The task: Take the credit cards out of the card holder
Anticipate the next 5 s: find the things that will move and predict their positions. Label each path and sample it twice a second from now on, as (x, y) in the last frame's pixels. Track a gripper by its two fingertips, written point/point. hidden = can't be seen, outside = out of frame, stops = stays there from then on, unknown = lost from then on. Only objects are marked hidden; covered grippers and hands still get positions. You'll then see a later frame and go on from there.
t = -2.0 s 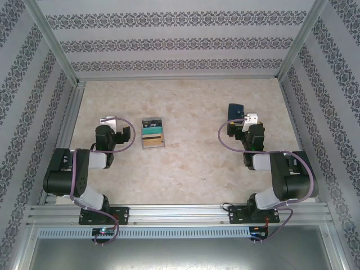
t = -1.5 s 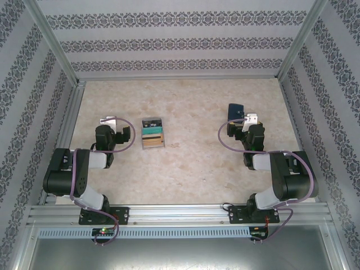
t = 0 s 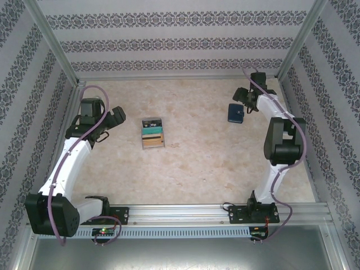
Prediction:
navy blue card holder: (236, 113) (233, 114) (211, 129) (199, 142) (195, 148) (194, 148) (192, 150) (182, 152) (186, 147) (185, 148) (189, 149)
robot's left gripper: (105, 122)/(123, 114) (105, 124)/(123, 115) (107, 125)/(124, 116) (110, 127)/(128, 118) (114, 128)/(132, 121) (114, 129)/(132, 121) (118, 129)/(135, 122) (149, 137)/(152, 135) (153, 136)/(162, 132) (155, 138)/(164, 134) (167, 141)/(176, 138)
robot's right gripper: (238, 95)/(252, 102) (230, 105)/(240, 109) (210, 122)/(217, 123) (192, 139)/(202, 140) (191, 142)/(198, 140) (191, 145)/(199, 144) (196, 145)/(196, 144) (187, 144)/(187, 144) (182, 132)/(183, 133) (201, 137)/(201, 137) (210, 147)/(210, 147)

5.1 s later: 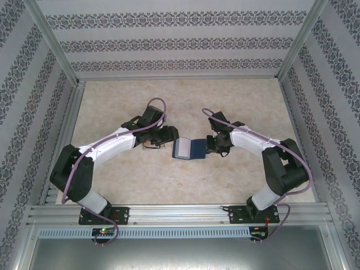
robot's left gripper: (171, 141)/(180, 138) (183, 143)/(190, 141) (182, 142)/(189, 141) (180, 144)/(187, 142) (178, 150)/(185, 148) (183, 151)/(191, 148) (188, 149)/(195, 146) (177, 148)/(186, 146) stops
robot's right gripper: (208, 148)/(211, 148) (202, 141)/(211, 143) (197, 140)/(202, 141) (201, 144)/(202, 145) stops

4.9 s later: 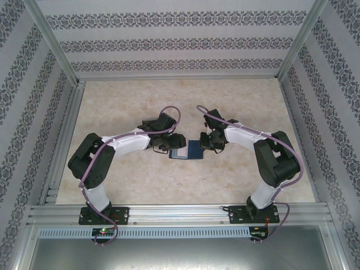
robot's left gripper: (177, 148)/(186, 146) (178, 151)/(187, 149) (181, 151)/(192, 148) (182, 151)/(194, 148) (186, 151)/(197, 148) (181, 145)/(190, 143) (175, 149)/(177, 149) stops
robot's right gripper: (201, 145)/(202, 145) (201, 146)/(202, 146) (202, 147)/(202, 147) (202, 146)/(203, 146) (199, 146)/(200, 146) (201, 137)/(205, 138) (188, 140)/(189, 141) (186, 146)/(188, 147) (186, 146)/(188, 147) (189, 146)/(189, 146) (193, 145)/(193, 145)

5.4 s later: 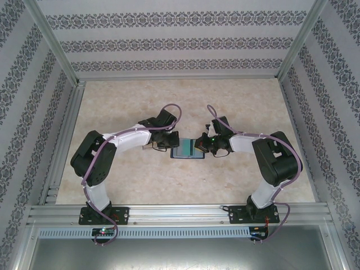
teal credit card: (187, 147) (187, 148) (190, 148) (199, 147) (203, 141) (185, 129) (168, 124) (157, 126) (151, 130) (151, 130) hidden
robot's left gripper: (179, 146)/(180, 146) (185, 149)/(185, 149) (185, 149)/(185, 149) (184, 150)/(185, 150) (182, 142)/(184, 141) (154, 125)/(172, 119) (118, 127)/(135, 118) (110, 133)/(128, 123) (107, 136)/(125, 126) stops
robot's right gripper: (193, 145)/(193, 145) (191, 146)/(193, 147) (193, 147)/(194, 147) (204, 147)/(204, 147) (208, 140)/(208, 140) (191, 126)/(191, 126) (170, 119)/(170, 119) (156, 122)/(157, 121) (152, 126)/(152, 126) (152, 128)/(152, 127) (150, 130)/(150, 130)

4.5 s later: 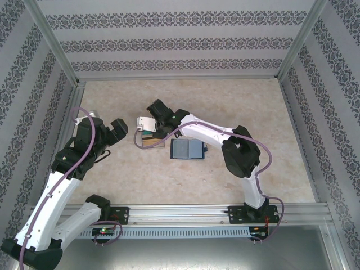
robot's left gripper: (106, 137)/(124, 126) (106, 137)/(124, 126) (105, 138)/(123, 127) (115, 140)/(132, 130) (146, 143)/(157, 138) (166, 146)/(175, 143) (175, 149)/(182, 147) (175, 151)/(182, 149) (177, 151)/(184, 149) (179, 151)/(189, 147) (179, 150)/(194, 145)
robot's right gripper: (152, 128)/(152, 127) (150, 130)/(150, 130) (151, 128)/(152, 123) (156, 117)/(160, 111) (186, 133)/(191, 131) (201, 145)/(204, 145) (200, 147)/(201, 147) stops

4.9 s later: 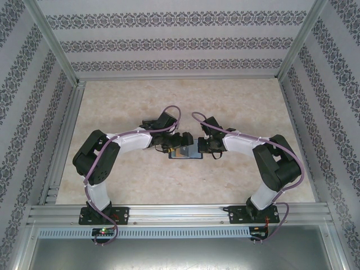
black VIP credit card: (184, 148) (190, 148) (195, 148) (195, 148) (192, 148) (184, 148) (182, 148) (183, 148) (186, 148) stops
robot's left gripper: (179, 150)/(194, 145) (180, 149)/(196, 145) (177, 145)/(189, 142) (179, 149)/(180, 149) (177, 152)/(179, 152) (174, 150)/(176, 149) (176, 149)/(178, 149) (177, 153)/(178, 153) (178, 152)/(178, 152) (178, 152)/(178, 152) (179, 149)/(180, 149)
robot's right gripper: (200, 147)/(201, 147) (200, 147)/(203, 147) (202, 142)/(204, 143) (196, 144)/(200, 145) (191, 144)/(195, 145) (182, 140)/(185, 142) (183, 143)/(186, 145) (185, 147)/(188, 148) (187, 146)/(187, 146) (194, 146)/(194, 146) (189, 147)/(189, 147)

